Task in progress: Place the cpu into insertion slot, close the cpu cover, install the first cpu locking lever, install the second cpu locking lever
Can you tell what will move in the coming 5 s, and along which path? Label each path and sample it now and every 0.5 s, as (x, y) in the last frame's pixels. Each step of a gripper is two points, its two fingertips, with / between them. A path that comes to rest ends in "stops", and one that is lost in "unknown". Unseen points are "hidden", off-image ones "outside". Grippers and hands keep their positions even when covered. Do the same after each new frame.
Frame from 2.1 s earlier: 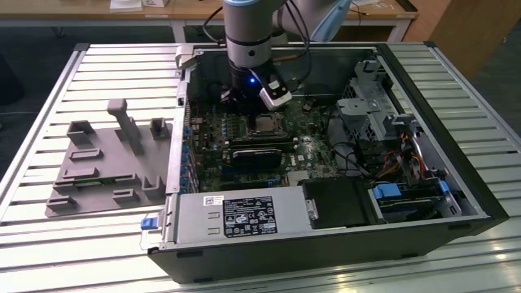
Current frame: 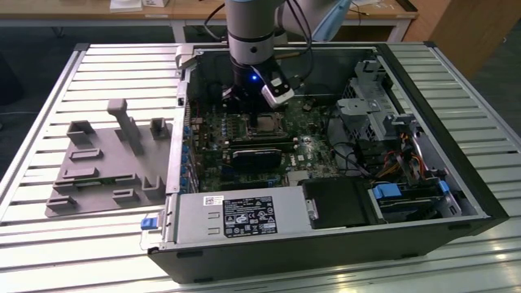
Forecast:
gripper: (254, 124)/(254, 125) (258, 124)/(258, 124) (263, 124)/(263, 124) (265, 124)/(265, 124) (265, 123)/(265, 123) (266, 121)/(265, 121) (266, 119)/(266, 119) (266, 117)/(266, 117) (267, 115)/(267, 115) stops

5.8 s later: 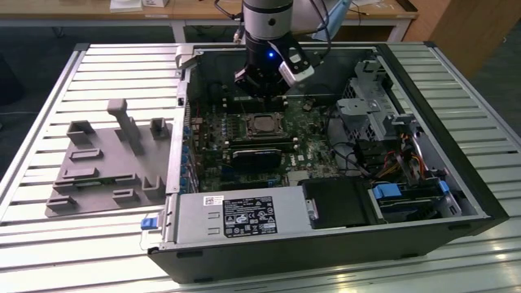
gripper: (268, 110)/(267, 110) (268, 110)/(267, 110) (266, 110)/(266, 110) (261, 110)/(261, 110) (253, 111)/(253, 111) (246, 111)/(246, 111) (241, 111)/(241, 111) (239, 109)/(239, 109) (237, 105)/(237, 105) (235, 101)/(235, 101) (233, 97)/(233, 97)

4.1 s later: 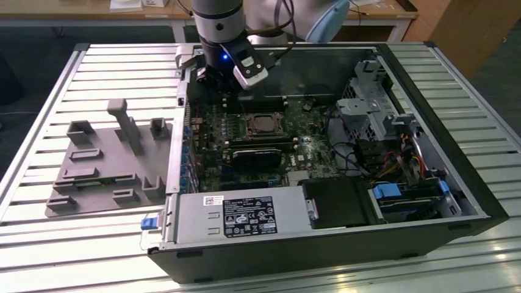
metal CPU locking lever: (243, 106) (243, 106) (243, 106) (243, 106) (245, 105) (250, 105) (260, 107) stops
gripper: (236, 104)/(236, 104) (234, 100)/(234, 100) (233, 97)/(233, 97) (235, 98)/(235, 98) (240, 99)/(240, 99) (247, 99)/(247, 99) (253, 99)/(253, 99) (254, 99)/(254, 99) (255, 99)/(254, 99) (257, 100)/(257, 100) (260, 101)/(260, 101)

